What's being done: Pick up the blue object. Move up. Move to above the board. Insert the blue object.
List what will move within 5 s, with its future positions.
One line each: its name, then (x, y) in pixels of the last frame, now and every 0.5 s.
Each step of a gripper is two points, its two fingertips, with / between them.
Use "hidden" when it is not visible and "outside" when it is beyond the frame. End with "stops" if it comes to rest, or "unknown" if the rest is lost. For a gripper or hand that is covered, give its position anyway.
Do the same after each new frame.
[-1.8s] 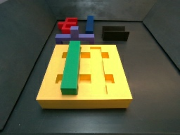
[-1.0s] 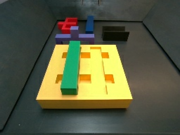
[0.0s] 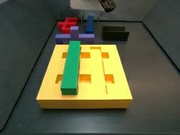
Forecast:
blue rectangular block: (90, 26) (90, 26) (90, 26) (89, 26) (89, 26) (88, 25) (89, 17) hidden hidden hidden hidden
robot gripper: (82, 22)/(98, 23) (81, 26)/(97, 26) (84, 26)/(95, 26) (85, 25)/(94, 26) (84, 25)/(93, 25) (84, 25)/(92, 25) (84, 15)/(93, 15) outside outside outside outside

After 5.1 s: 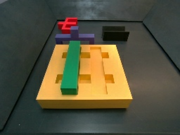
blue rectangular block: hidden hidden (85, 10) (91, 29) (94, 46) (96, 63) (96, 67) (98, 68) stops
robot gripper: outside outside outside (80, 22)/(102, 22) (84, 40)/(103, 40) (87, 58)/(104, 58) (87, 63)/(103, 63) (89, 63)/(105, 64) (90, 64)/(106, 65) stops

